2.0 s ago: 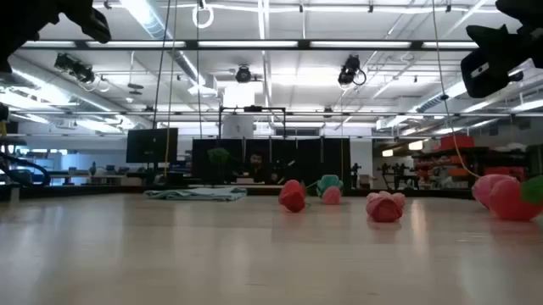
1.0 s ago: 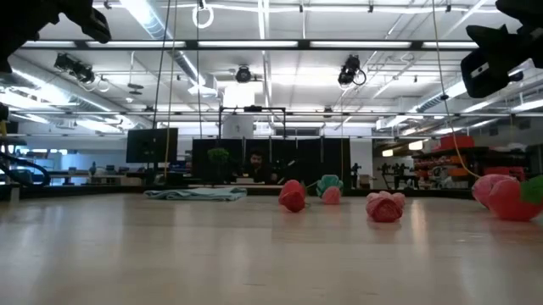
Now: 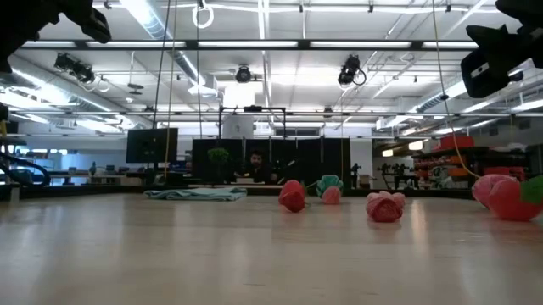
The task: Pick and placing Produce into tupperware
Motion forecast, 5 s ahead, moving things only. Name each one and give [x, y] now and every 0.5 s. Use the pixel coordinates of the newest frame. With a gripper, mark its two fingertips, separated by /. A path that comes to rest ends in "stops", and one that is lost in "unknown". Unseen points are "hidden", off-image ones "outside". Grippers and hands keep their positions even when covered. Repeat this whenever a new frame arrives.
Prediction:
robot's left gripper: outside outside outside outside outside [121, 2]/outside [121, 13]/outside [121, 23]/outside [121, 16]/outside outside outside
robot's right gripper: [500, 4]/[469, 29] [516, 8]/[479, 31] [516, 9]/[479, 29] outside outside outside outside outside outside outside outside

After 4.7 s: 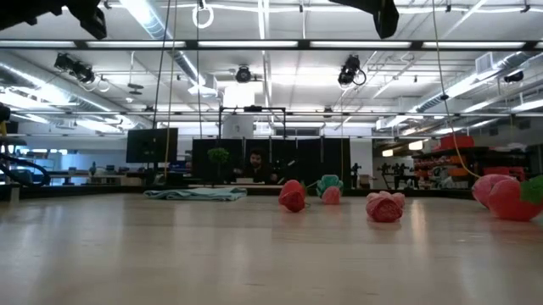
pink toy fruit: [495, 192] [495, 192] [495, 192] [495, 192] [495, 192] [495, 192] [495, 192] [495, 192] [495, 192] [492, 191] [483, 191]
robot's right gripper: outside outside outside outside [307, 39]/[314, 50] [325, 82]/[336, 92] [391, 119]/[407, 129] [447, 155]/[467, 157] [489, 177]/[510, 171] [494, 184]/[518, 176] [476, 195]/[497, 187]

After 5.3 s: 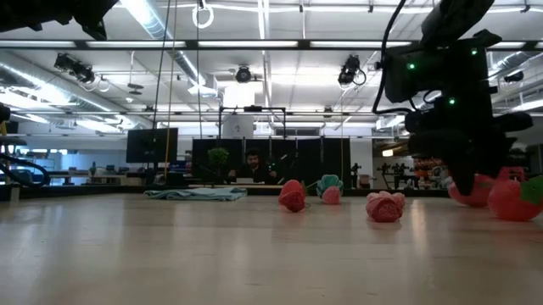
pink toy fruit: [473, 190] [446, 162] [411, 100] hidden hidden hidden hidden hidden hidden hidden hidden
robot's left gripper: outside outside outside outside outside outside outside outside outside [221, 84]/[220, 79] [264, 152]/[261, 155]
robot's right gripper: [464, 194]/[486, 187] [435, 166]/[460, 167] [403, 58]/[429, 78] outside outside outside outside outside/[491, 33] [340, 54]/[364, 71] [336, 89]/[359, 97] [343, 87]/[363, 93]

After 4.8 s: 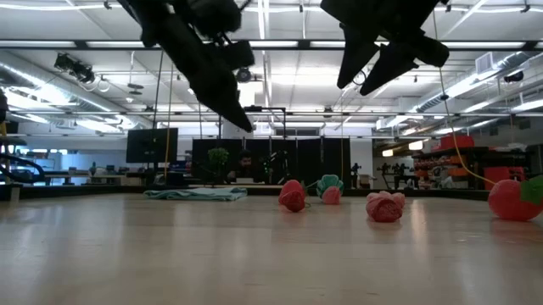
large red toy strawberry: [292, 193] [292, 193] [292, 193] [292, 193] [291, 193] [297, 184] [339, 126] [395, 81] [422, 137] [456, 189] [485, 200]
small dark red berry with stem: [294, 201] [294, 201] [294, 201] [294, 201] [294, 201] [294, 201] [294, 201] [293, 201] [292, 201] [278, 200] [275, 200]
small pink fruit: [383, 208] [383, 208] [383, 208] [383, 208] [383, 208] [383, 208] [383, 208] [376, 206] [360, 203] [344, 199] [331, 198]
small dark pink fruit: [386, 210] [386, 210] [386, 210] [386, 210] [386, 210] [386, 210] [386, 210] [371, 208] [334, 203] [296, 200] [287, 200]
robot's left gripper: [255, 131]/[254, 131] [276, 167]/[275, 170] [290, 160]/[292, 159] [298, 181]/[304, 180] [297, 191]/[303, 191] [300, 195]/[306, 195] [346, 147]/[351, 137] [442, 7]/outside outside [505, 63]/[524, 57] [468, 96]/[487, 93]
robot's right gripper: [342, 85]/[363, 92] [343, 90]/[362, 95] [343, 90]/[362, 95] [342, 89]/[361, 95] [342, 89]/[361, 95] [343, 79]/[362, 86] [343, 54]/[362, 61] [347, 50]/[366, 54] [373, 63]/[391, 64] [378, 67]/[394, 67] [380, 69]/[396, 69]

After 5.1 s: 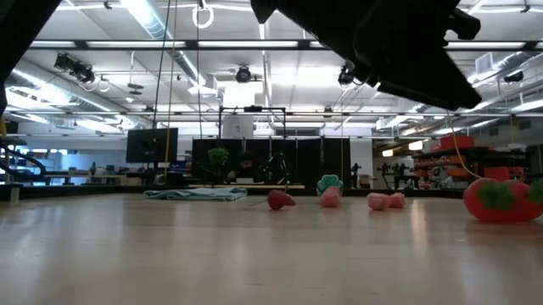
large red toy strawberry: [490, 200] [485, 200] [485, 200] [485, 200] [480, 200] [475, 199] [468, 198] [464, 197] stops
robot's left gripper: [459, 105]/[475, 104] [443, 160]/[454, 171] [478, 143]/[501, 148] [504, 158]/[541, 169] [467, 171]/[502, 186] [442, 197]/[478, 208] [436, 195]/[471, 202] [429, 192]/[461, 203] [448, 177]/[481, 187] [458, 181]/[492, 189] [453, 195]/[486, 201]
robot's right gripper: [380, 69]/[396, 69] [380, 70]/[396, 70] [385, 76]/[401, 76] [390, 72]/[402, 70] [392, 72]/[401, 69] [393, 73]/[401, 69] [393, 73]/[401, 69] [393, 73]/[401, 69] [393, 73]/[400, 69] [392, 73]/[400, 69] [384, 63]/[392, 57]

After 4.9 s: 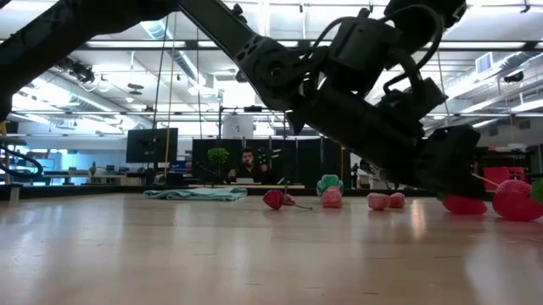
large red toy strawberry: [463, 197] [463, 197] [467, 165] [509, 88] hidden hidden hidden hidden hidden hidden hidden
robot's left gripper: [452, 187]/[485, 194] [458, 194]/[485, 197] [465, 161]/[491, 161] [489, 85]/[526, 74] outside outside outside outside outside [493, 51]/[525, 46] [311, 111]/[311, 111]
robot's right gripper: [386, 66]/[394, 61] [380, 54]/[389, 48] [402, 46]/[410, 40] [429, 27]/[437, 30] [429, 27]/[437, 30] [426, 29]/[434, 31] [426, 29]/[434, 32] [426, 29]/[434, 32] [425, 29]/[433, 31] [442, 40]/[449, 44] [490, 27]/[492, 35]

